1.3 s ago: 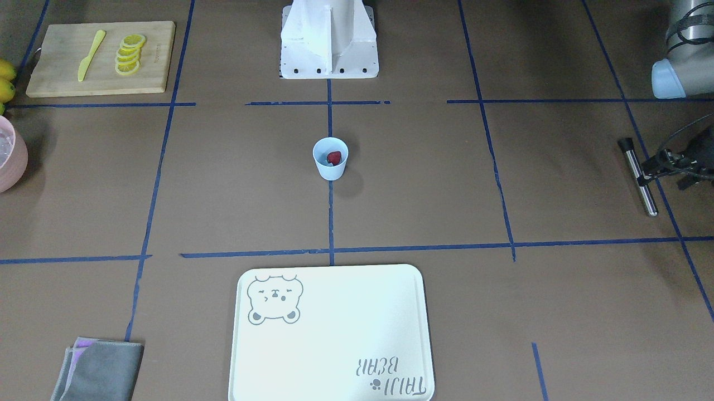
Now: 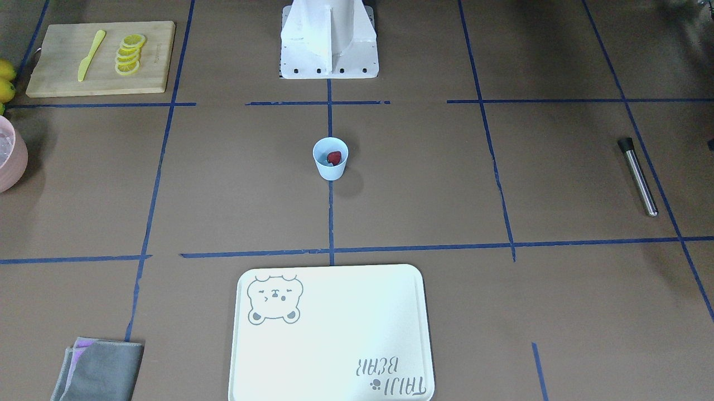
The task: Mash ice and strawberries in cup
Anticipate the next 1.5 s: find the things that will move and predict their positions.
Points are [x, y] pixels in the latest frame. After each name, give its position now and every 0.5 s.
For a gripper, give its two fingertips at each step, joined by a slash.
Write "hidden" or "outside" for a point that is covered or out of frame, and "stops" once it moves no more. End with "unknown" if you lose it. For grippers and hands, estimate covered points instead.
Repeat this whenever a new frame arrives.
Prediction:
robot's left gripper: outside/[710, 149] outside stops

